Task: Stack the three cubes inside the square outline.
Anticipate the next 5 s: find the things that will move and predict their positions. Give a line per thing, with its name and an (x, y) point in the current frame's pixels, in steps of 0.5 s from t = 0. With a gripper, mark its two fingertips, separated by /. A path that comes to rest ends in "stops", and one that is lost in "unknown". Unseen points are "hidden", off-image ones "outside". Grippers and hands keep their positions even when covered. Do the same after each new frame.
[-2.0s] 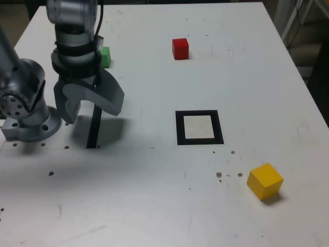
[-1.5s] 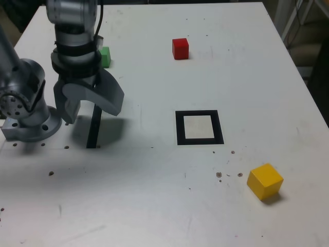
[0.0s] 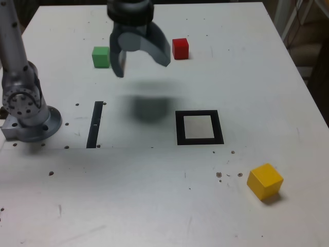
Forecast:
red cube: (180, 49) (180, 49) (180, 49) (180, 49) (180, 49) (180, 49) (179, 51) (178, 54) (176, 56) (177, 77) (184, 97)
gripper: (167, 78)/(124, 72) (186, 64)/(146, 60) (200, 46)/(163, 44) (202, 43)/(168, 41) (196, 55)/(167, 52) (182, 56)/(169, 54) (180, 57)/(169, 55) (184, 56)/(172, 54) (182, 65)/(169, 62) (184, 87)/(170, 84) (191, 106)/(175, 103)

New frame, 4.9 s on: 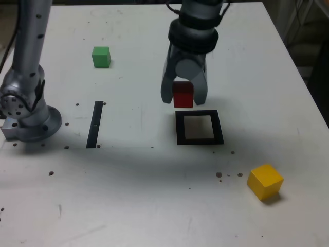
red cube: (183, 94) (189, 110) (192, 114) (196, 117) (198, 120) stops
gripper: (190, 103)/(175, 100) (195, 119)/(180, 116) (201, 126)/(186, 123) (228, 132)/(187, 122) (225, 126)/(183, 116) (202, 98)/(158, 90) (178, 83)/(135, 76) (197, 83)/(149, 75) (227, 100)/(176, 89) (262, 134)/(208, 118) (283, 163)/(227, 141)

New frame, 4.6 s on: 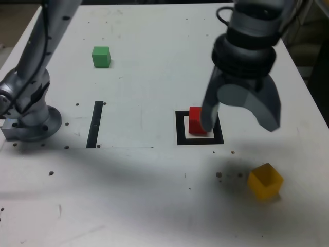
yellow cube: (265, 182) (265, 182) (265, 182) (265, 182) (265, 182) (265, 182) (262, 180) (259, 172) (244, 141) (218, 105) (204, 92)
gripper: (268, 141)/(213, 124) (289, 170)/(232, 148) (295, 188)/(242, 157) (287, 194)/(246, 151) (285, 207)/(247, 163) (276, 198)/(254, 175) (269, 189)/(256, 176) (267, 188)/(255, 174) (258, 151)/(243, 140) (226, 106)/(210, 99) (211, 95)/(195, 91)

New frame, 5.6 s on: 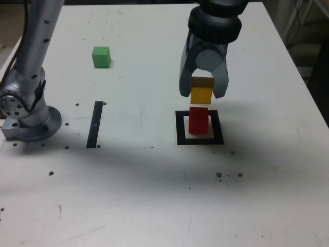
yellow cube: (202, 90) (200, 101) (201, 103) (201, 105) stops
gripper: (208, 97)/(193, 94) (206, 107)/(191, 104) (233, 116)/(189, 105) (230, 115)/(186, 104) (210, 83)/(164, 74) (173, 57)/(129, 50) (129, 52)/(88, 40) (121, 47)/(82, 36) (118, 52)/(82, 41) (123, 63)/(88, 54) (109, 65)/(91, 60)

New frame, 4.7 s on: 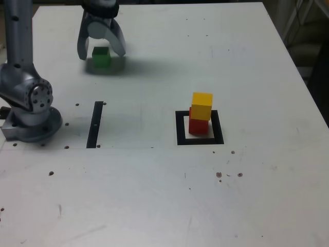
green cube: (101, 57) (101, 57) (98, 58) (114, 55) (130, 51) (147, 48) (166, 60) (185, 72) (196, 80) (201, 87) (204, 91)
gripper: (120, 65)/(89, 57) (105, 64)/(91, 60) (103, 63)/(91, 60) (113, 61)/(101, 59) (131, 57)/(118, 54) (155, 55)/(140, 52) (172, 61)/(157, 57) (193, 78)/(178, 73) (205, 88)/(189, 83) (235, 98)/(191, 84) (235, 99)/(190, 84)

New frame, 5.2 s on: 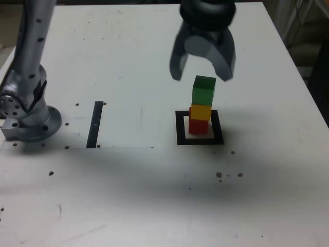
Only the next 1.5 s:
gripper: (231, 89)/(184, 74) (183, 72)/(135, 59) (142, 93)/(96, 81) (125, 118)/(80, 108)

